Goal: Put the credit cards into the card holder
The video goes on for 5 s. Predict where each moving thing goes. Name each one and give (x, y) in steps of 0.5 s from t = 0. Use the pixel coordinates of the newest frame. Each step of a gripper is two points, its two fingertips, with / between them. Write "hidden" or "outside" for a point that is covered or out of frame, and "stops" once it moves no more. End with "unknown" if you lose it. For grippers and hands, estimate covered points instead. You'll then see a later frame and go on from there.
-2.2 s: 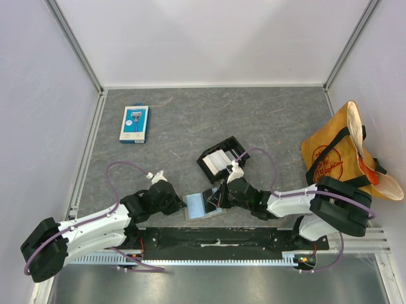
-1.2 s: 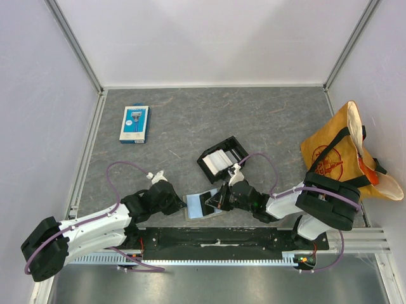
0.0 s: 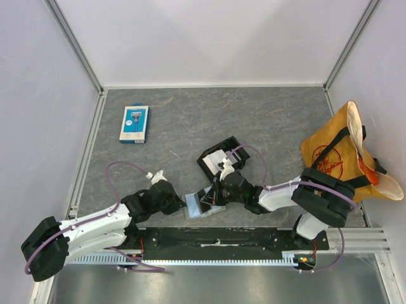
robot's right gripper: (202, 201)/(202, 201) (203, 204)/(206, 204) (206, 203)/(210, 203) (201, 206)/(203, 206) (200, 206)/(204, 206) (207, 182)/(218, 180) (220, 160)/(234, 159) (219, 156)/(234, 154) (216, 158)/(230, 155) (215, 159)/(229, 156) (216, 159)/(227, 157)

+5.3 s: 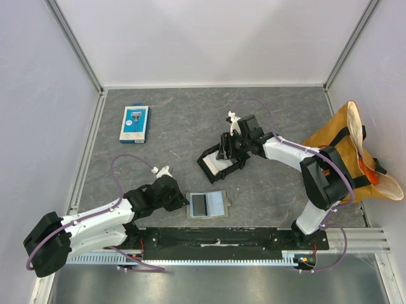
robot's right gripper: (218, 158)/(227, 156) (219, 157)/(226, 156) (220, 155)/(225, 154) (221, 153)/(224, 153) (219, 153)/(228, 152) (223, 152)/(225, 152) (226, 150)/(226, 150) (220, 153)/(224, 153) (220, 154)/(227, 153) (217, 159)/(225, 157) (217, 158)/(224, 157)

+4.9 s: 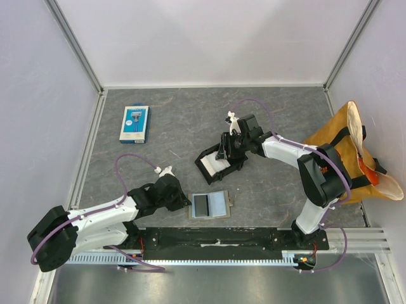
robot's right gripper: (217, 158)/(224, 157) (218, 156)/(224, 155) (220, 155)/(224, 154) (221, 154)/(222, 154) (223, 153)/(223, 153) (226, 153)/(226, 153) (229, 152)/(231, 152) (221, 150)/(230, 148) (213, 155)/(224, 153) stops

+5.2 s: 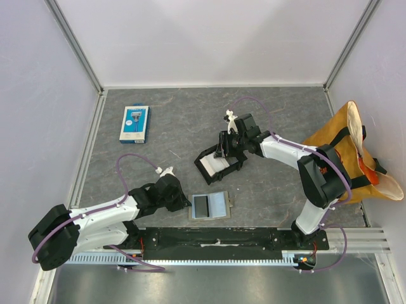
light grey credit card: (223, 159) (223, 159) (224, 158) (225, 158) (226, 157) (227, 157) (228, 155) hidden hidden hidden (247, 196)
robot's right gripper: (216, 156)/(223, 155) (219, 155)/(223, 155) (221, 152)/(221, 152) (223, 152)/(223, 152) (226, 153)/(226, 153) (226, 154)/(226, 154) (226, 144)/(226, 144) (232, 141)/(232, 141) (252, 153)/(252, 153) (255, 183)/(255, 183) (250, 188)/(250, 188)

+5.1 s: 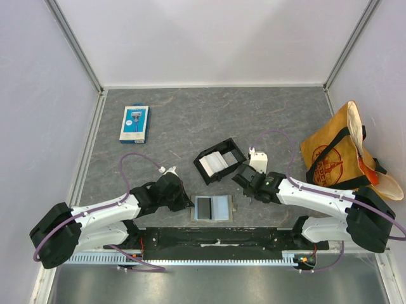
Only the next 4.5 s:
light grey credit card: (247, 196) (247, 197) (241, 193) (226, 194) (218, 203) (210, 198) (202, 194) hidden hidden hidden
robot's right gripper: (249, 188)/(250, 188) (249, 188)/(249, 188) (242, 185)/(242, 185) (225, 197)/(225, 197) (220, 199)/(220, 199) (221, 192)/(221, 192) (201, 190)/(201, 190) stops

